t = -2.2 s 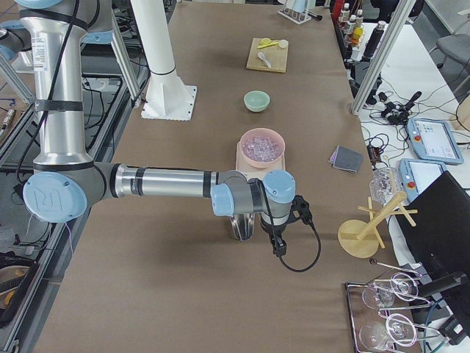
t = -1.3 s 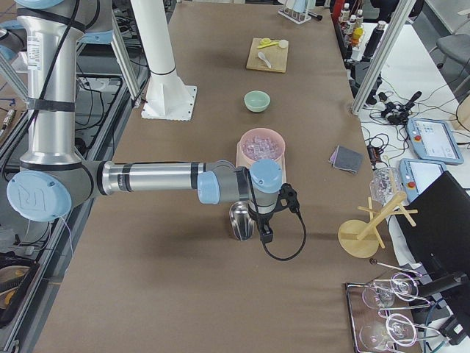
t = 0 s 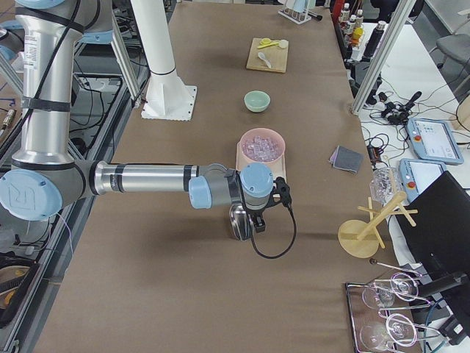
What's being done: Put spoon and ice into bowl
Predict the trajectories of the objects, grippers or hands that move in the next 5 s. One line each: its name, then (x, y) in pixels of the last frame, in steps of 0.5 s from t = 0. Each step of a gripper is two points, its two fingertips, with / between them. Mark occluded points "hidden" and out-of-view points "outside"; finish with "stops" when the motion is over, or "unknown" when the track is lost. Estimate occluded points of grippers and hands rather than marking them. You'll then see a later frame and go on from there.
white spoon: (264, 59) (264, 59) (264, 59) (264, 59) (264, 59) (264, 59) (264, 60) (265, 64) (265, 77) (265, 91) (266, 101)
robot's left gripper: outside/(262, 2) (273, 15)/(270, 19) (275, 37)/(270, 42) (270, 50)/(263, 54) (271, 53)/(263, 57) (268, 57)/(261, 60) (265, 60)/(262, 62) (267, 65)/(267, 66) (263, 81)/(263, 82) (261, 93)/(260, 93) (267, 88)/(263, 93)
robot's right gripper: (249, 201)/(257, 225) (257, 179)/(263, 201) (263, 150)/(269, 170) (263, 133)/(270, 151) (262, 129)/(270, 147) (261, 129)/(268, 147) (260, 127)/(267, 145) (261, 127)/(268, 145) (261, 129)/(268, 147) (259, 131)/(266, 148) (259, 134)/(266, 150)

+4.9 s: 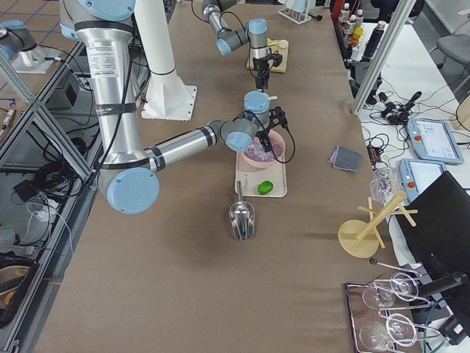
clear ice cube: (266, 155) hidden hidden (267, 155) (267, 137) (265, 119) (259, 110) (253, 102) stops
robot's left gripper: (265, 89)/(262, 94) (271, 83)/(266, 90) (273, 81)/(269, 89) (275, 79)/(270, 87) (281, 57)/(276, 62) (280, 37)/(276, 42) (280, 35)/(276, 40) (280, 36)/(276, 41) (276, 33)/(272, 39) (277, 8)/(273, 15) outside/(268, 3)
robot's right gripper: (259, 133)/(266, 149) (262, 142)/(268, 156) (261, 151)/(264, 160) (261, 152)/(263, 157) (266, 128)/(268, 133) (256, 98)/(257, 103) (250, 84)/(251, 89) (250, 82)/(252, 96) (260, 102)/(264, 119) (266, 155)/(274, 174) (261, 219)/(273, 242)

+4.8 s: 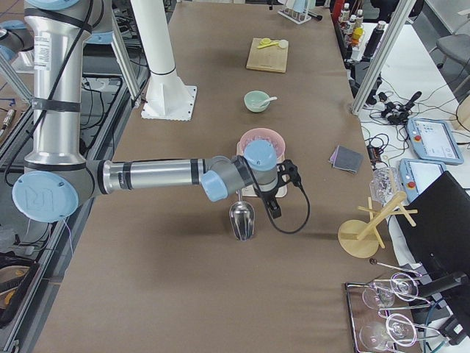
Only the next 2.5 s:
robot's right gripper: (264, 192)/(274, 213) (259, 231)/(271, 255) (261, 234)/(272, 258) (257, 237)/(268, 262) (254, 237)/(264, 262) (254, 237)/(264, 262)

